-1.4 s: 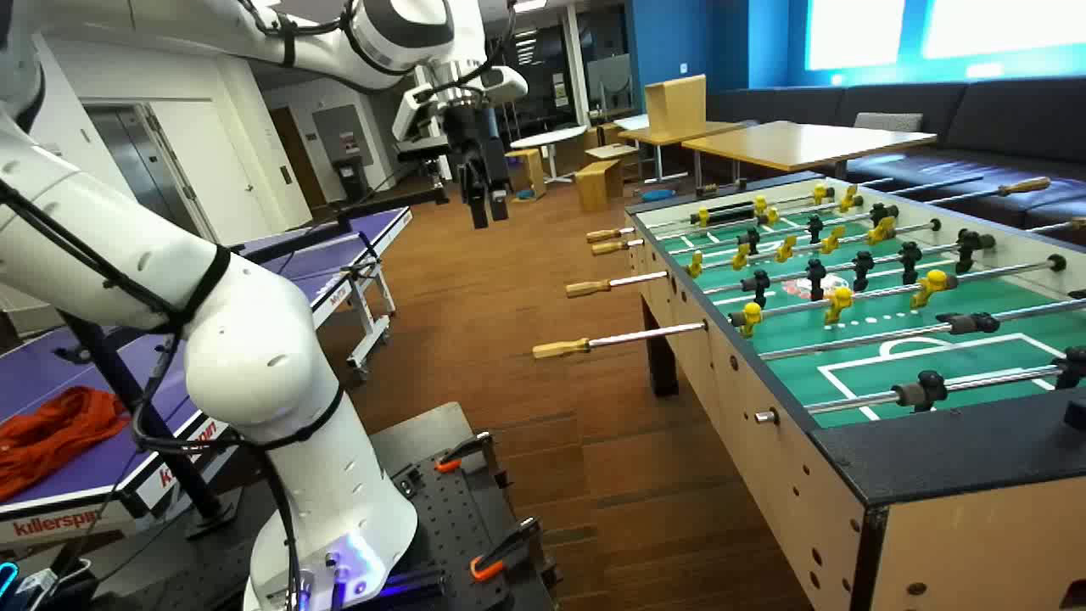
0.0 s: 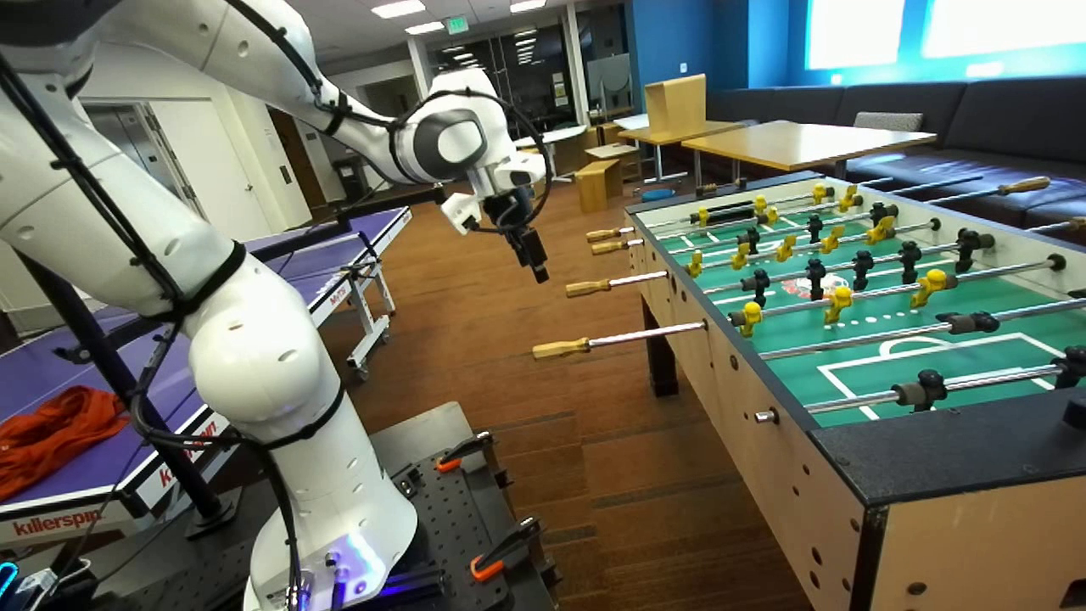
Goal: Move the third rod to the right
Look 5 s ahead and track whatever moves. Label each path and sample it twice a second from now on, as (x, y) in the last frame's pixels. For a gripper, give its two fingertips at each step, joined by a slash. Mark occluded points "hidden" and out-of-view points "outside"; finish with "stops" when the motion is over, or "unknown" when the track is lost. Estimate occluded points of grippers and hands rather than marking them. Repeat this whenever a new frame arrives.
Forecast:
foosball rod with yellow players and wooden handle: (798, 307) (798, 307) (798, 307) (798, 307) (798, 307) (798, 307) (798, 307) (803, 306) (815, 305) (830, 302) (844, 300)
gripper: (545, 277)/(528, 263) (540, 302)/(525, 283) (543, 311)/(531, 290) (551, 339)/(544, 313) (549, 355)/(547, 327) (552, 364)/(550, 337) (554, 363)/(553, 350) (559, 361)/(558, 349) (578, 357)/(576, 346) (605, 353)/(602, 342) (633, 348)/(629, 337)

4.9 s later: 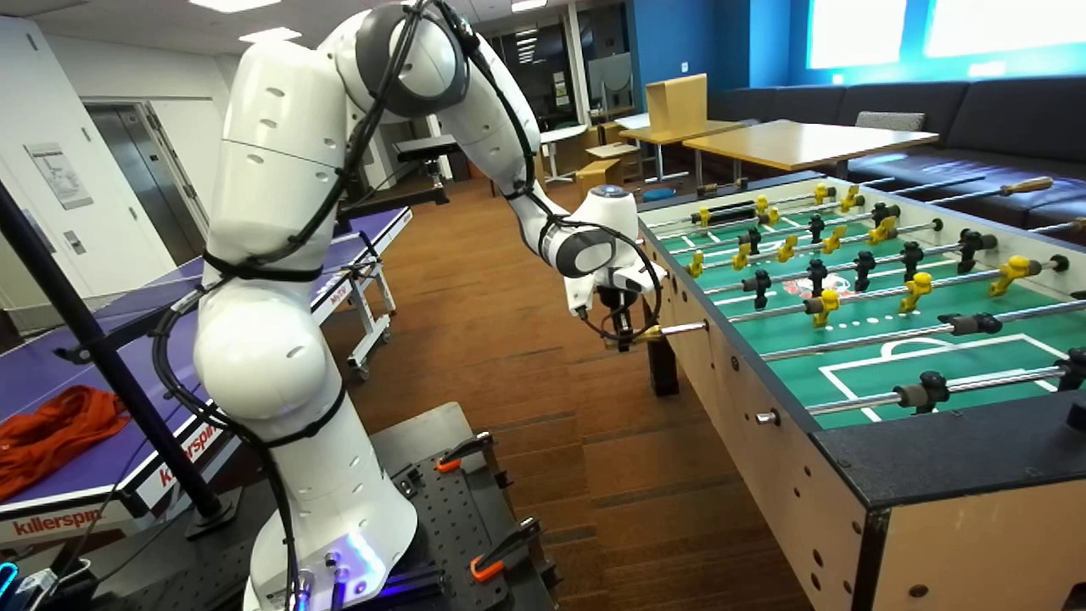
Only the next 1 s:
gripper: (626, 349)/(622, 338) (648, 346)/(644, 334) (659, 342)/(653, 327)

